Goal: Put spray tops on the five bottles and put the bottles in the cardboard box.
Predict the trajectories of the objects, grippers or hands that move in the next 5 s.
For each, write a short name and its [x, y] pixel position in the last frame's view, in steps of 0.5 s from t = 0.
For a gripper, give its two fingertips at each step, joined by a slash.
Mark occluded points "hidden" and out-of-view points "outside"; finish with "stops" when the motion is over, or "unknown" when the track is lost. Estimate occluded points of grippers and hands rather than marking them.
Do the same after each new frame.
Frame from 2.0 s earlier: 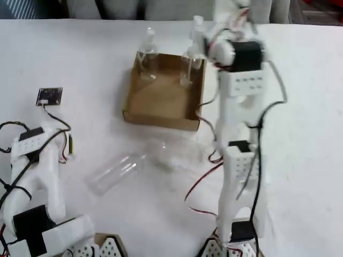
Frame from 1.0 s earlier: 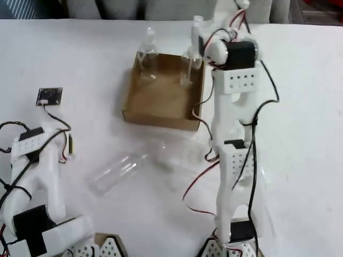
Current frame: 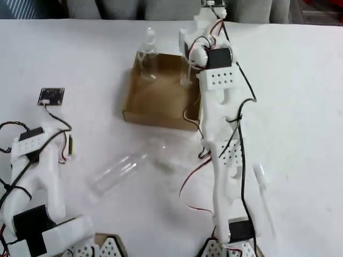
clear plastic bottle: [190, 67] [190, 68] [190, 69] [190, 72] [190, 74] [190, 75] [191, 77] [190, 76] [191, 76] [191, 76] [191, 81]
white spray top: [196, 38] [195, 39] [194, 39] [194, 41] [195, 44] [195, 43] [195, 40] [193, 43] [193, 44] [194, 44] [195, 52]
right gripper: [190, 46]/[205, 43] [191, 46]/[203, 44] [192, 46]/[202, 44] [192, 47]/[202, 46] [192, 49]/[202, 48] [192, 49]/[202, 47] [192, 45]/[202, 43] [191, 48]/[200, 46] [191, 49]/[200, 47] [191, 49]/[201, 48] [192, 55]/[202, 53]

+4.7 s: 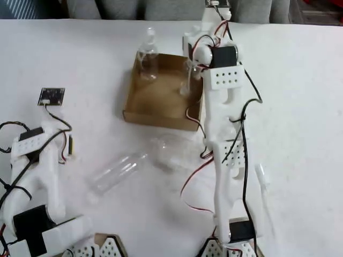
clear plastic bottle: [191, 77] [191, 84] [191, 89] [191, 93] [191, 95] [190, 102] [189, 108] [186, 109] [183, 107] [181, 103] [178, 102]
white spray top: [195, 47] [195, 56] [196, 62] [197, 64] [198, 65] [201, 68] [203, 74] [199, 79] [193, 79] [187, 77] [181, 78]
right gripper: [192, 51]/[202, 49] [192, 57]/[202, 56] [192, 61]/[202, 60] [194, 62]/[203, 61] [194, 63]/[204, 62] [198, 64]/[207, 63] [199, 69]/[209, 68] [196, 75]/[205, 74] [189, 79]/[199, 77] [182, 76]/[193, 75] [175, 74]/[189, 73]

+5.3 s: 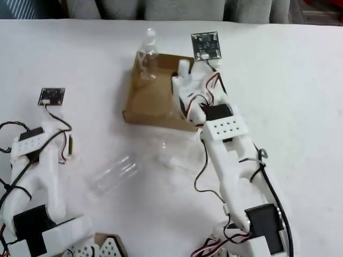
white spray top: [182, 78] [182, 82] [181, 85] [181, 85] [181, 86] [181, 86] [181, 86] [181, 86] [181, 86] [180, 85] [182, 83]
right gripper: [175, 74]/[189, 73] [173, 80]/[191, 78] [171, 82]/[191, 79] [175, 87]/[194, 84] [180, 97]/[199, 94] [182, 111]/[199, 108] [175, 117]/[193, 112] [164, 115]/[184, 109] [165, 109]/[187, 105] [164, 105]/[186, 101] [165, 101]/[187, 96]

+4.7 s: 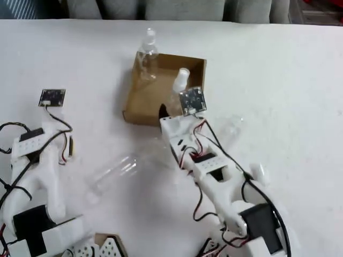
clear plastic bottle: [176, 101] [179, 99] [180, 98] [175, 96] [174, 83] [172, 72] [170, 69] [171, 68] [173, 68] [178, 66] [181, 65]
white spray top: [180, 85] [183, 82] [184, 81] [180, 79] [178, 66] [176, 55] [172, 53] [173, 52] [175, 52] [181, 50] [184, 49]
right gripper: [162, 104]/[185, 99] [166, 99]/[188, 95] [168, 95]/[190, 92] [163, 92]/[188, 88] [162, 77]/[186, 74] [162, 67]/[183, 64] [160, 65]/[181, 61] [161, 65]/[181, 60] [163, 64]/[183, 60] [169, 62]/[188, 59] [171, 62]/[191, 58]

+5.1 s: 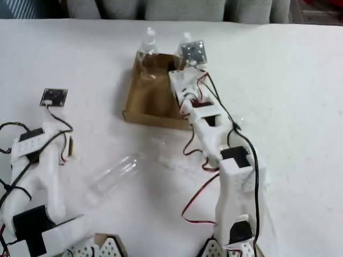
clear plastic bottle: [182, 65] [185, 66] [185, 66] [184, 65] [185, 66] [189, 65] [191, 65] stops
white spray top: [185, 49] [189, 49] [189, 48] [187, 48] [188, 48] [192, 47] [195, 46] stops
right gripper: [171, 62]/[191, 58] [173, 63]/[193, 59] [174, 64]/[194, 59] [174, 65]/[193, 59] [177, 65]/[195, 59] [178, 66]/[198, 60] [179, 68]/[201, 62] [180, 68]/[202, 62] [182, 67]/[203, 62] [183, 68]/[205, 63] [186, 72]/[207, 67]

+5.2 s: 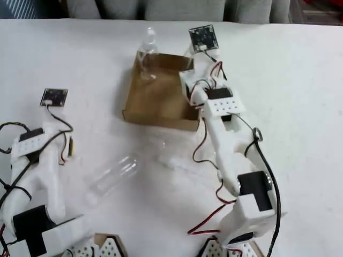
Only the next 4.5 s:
left gripper: [71, 157]/[65, 157] [72, 157]/[66, 157] [73, 157]/[67, 156] [73, 157]/[67, 156] [88, 163]/[82, 159] [113, 172]/[106, 162] [130, 178]/[117, 160] [141, 173]/[119, 153] [140, 168]/[124, 152] [132, 172]/[119, 155]
right gripper: [188, 73]/[208, 69] [213, 92]/[229, 90] [237, 110]/[251, 111] [253, 138]/[262, 140] [258, 149]/[265, 151] [256, 149]/[262, 151] stops

